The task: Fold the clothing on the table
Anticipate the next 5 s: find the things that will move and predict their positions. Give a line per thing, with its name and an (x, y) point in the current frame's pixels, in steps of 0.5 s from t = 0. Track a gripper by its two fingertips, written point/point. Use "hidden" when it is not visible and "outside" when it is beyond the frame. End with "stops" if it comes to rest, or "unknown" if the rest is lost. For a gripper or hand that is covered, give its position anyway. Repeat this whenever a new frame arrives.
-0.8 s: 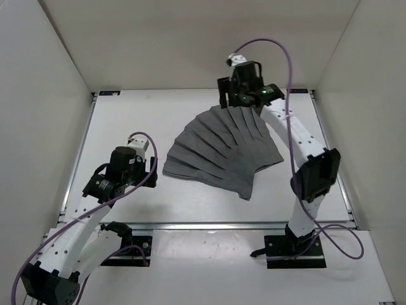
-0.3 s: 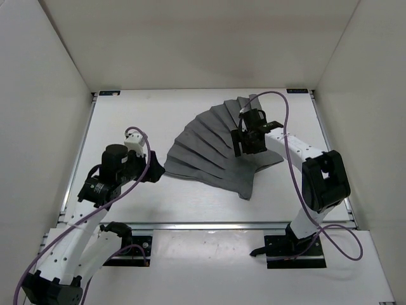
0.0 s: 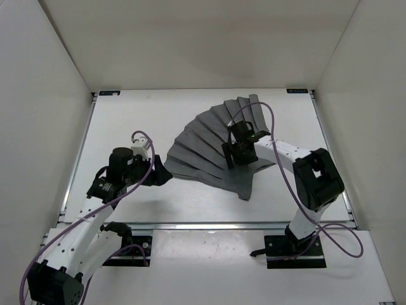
grey pleated skirt: (225, 149) (202, 147) (194, 144) (194, 144) (196, 144) (203, 147) (212, 149) (205, 126) (203, 120) (214, 160) (214, 166)
robot's left gripper: (159, 174)/(173, 176) (153, 176)/(167, 175) (160, 200)/(174, 196) (163, 194)/(175, 188) (168, 189)/(168, 189) (154, 175)/(154, 175) (151, 144)/(151, 144) (154, 84)/(154, 84) (158, 160)/(158, 160) (161, 186)/(161, 186) (155, 175)/(155, 175)
robot's right gripper: (230, 168)/(243, 164) (197, 167)/(200, 166) (226, 161)/(236, 161) (241, 173)/(252, 175) (237, 174)/(237, 174) (244, 164)/(244, 164) (244, 138)/(244, 138) (234, 73)/(234, 73) (245, 146)/(245, 146) (252, 191)/(252, 191) (261, 180)/(261, 180)

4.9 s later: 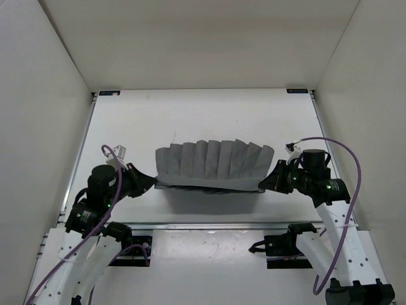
grey pleated skirt: (214, 166) (215, 166) (215, 166) (216, 166) (216, 166) (215, 165) (220, 163) (213, 159) (203, 159) (199, 159) (196, 159)
robot's left gripper: (156, 180)/(156, 180) (160, 167)/(160, 167) (167, 152)/(167, 152) (149, 150)/(160, 143) (151, 190)/(163, 183) (156, 191)/(167, 184) (168, 183)/(168, 183) (180, 179)/(180, 179) (179, 179)/(179, 179) (176, 180)/(176, 180) (168, 182)/(175, 177)
robot's right gripper: (260, 185)/(260, 185) (259, 172)/(259, 172) (259, 160)/(259, 160) (259, 142)/(268, 148) (257, 184)/(268, 191) (256, 180)/(258, 182) (261, 181)/(261, 181) (245, 142)/(245, 142) (192, 164)/(192, 164) (178, 170)/(178, 170) (171, 173)/(178, 171)

